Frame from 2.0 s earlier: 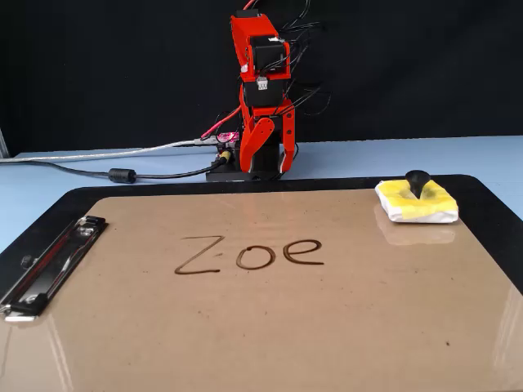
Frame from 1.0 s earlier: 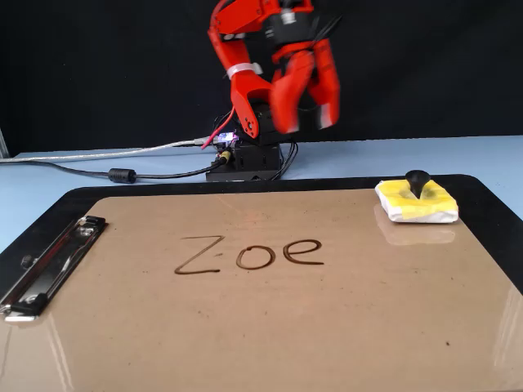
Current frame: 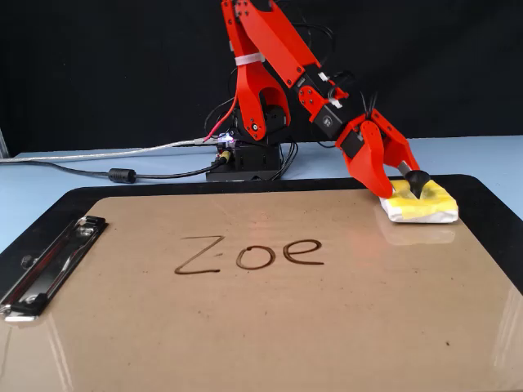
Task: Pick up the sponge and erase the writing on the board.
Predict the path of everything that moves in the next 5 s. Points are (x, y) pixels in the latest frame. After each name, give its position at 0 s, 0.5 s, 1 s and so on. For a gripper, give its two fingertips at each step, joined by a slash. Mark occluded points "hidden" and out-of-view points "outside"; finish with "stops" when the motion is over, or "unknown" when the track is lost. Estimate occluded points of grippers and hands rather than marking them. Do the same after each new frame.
yellow and white sponge with black knob: (417, 200) (418, 202) (391, 189) (313, 181) (223, 211) (183, 240) (179, 258) (202, 258) (213, 252) (225, 245) (234, 239)
red robot gripper: (390, 195)/(413, 178) (413, 201)/(432, 187) (389, 187)/(404, 177) (304, 177)/(325, 172) (207, 202)/(228, 204) (161, 230)/(181, 235) (155, 248)/(176, 253) (179, 253)/(200, 255) (194, 249)/(212, 251) (209, 244)/(225, 246) (219, 240)/(234, 241)

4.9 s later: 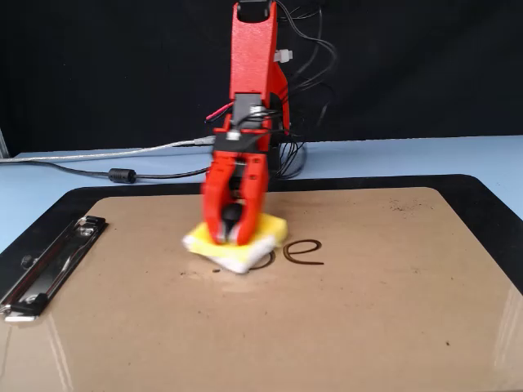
yellow and white sponge with black knob: (235, 240) (229, 235) (228, 225) (233, 254) (256, 257) (274, 246) (280, 215) (293, 207) (318, 236) (305, 214) (248, 221)
red robot gripper: (221, 241)/(235, 242) (214, 235)/(228, 236) (212, 225)/(223, 225) (217, 253)/(231, 254) (243, 259)/(259, 259) (264, 252)/(279, 251) (273, 220)/(287, 219) (288, 214)/(302, 211) (316, 245)/(332, 242) (303, 221)/(316, 219) (236, 225)/(249, 224)

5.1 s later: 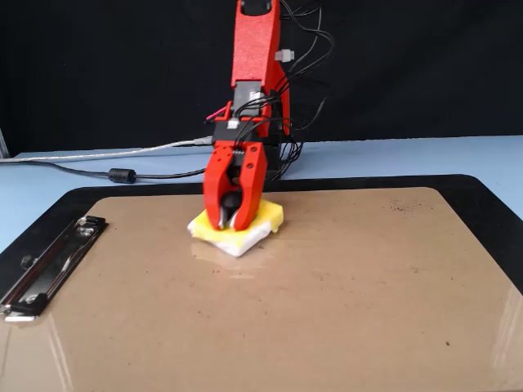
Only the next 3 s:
yellow and white sponge with black knob: (235, 225) (267, 239) (377, 174) (402, 189) (418, 198) stops
red robot gripper: (221, 228)/(234, 228) (257, 241)/(272, 240) (389, 176)/(403, 166) (416, 181)/(432, 168) (405, 136)/(431, 122) (239, 158)/(276, 158) (242, 171)/(276, 171)

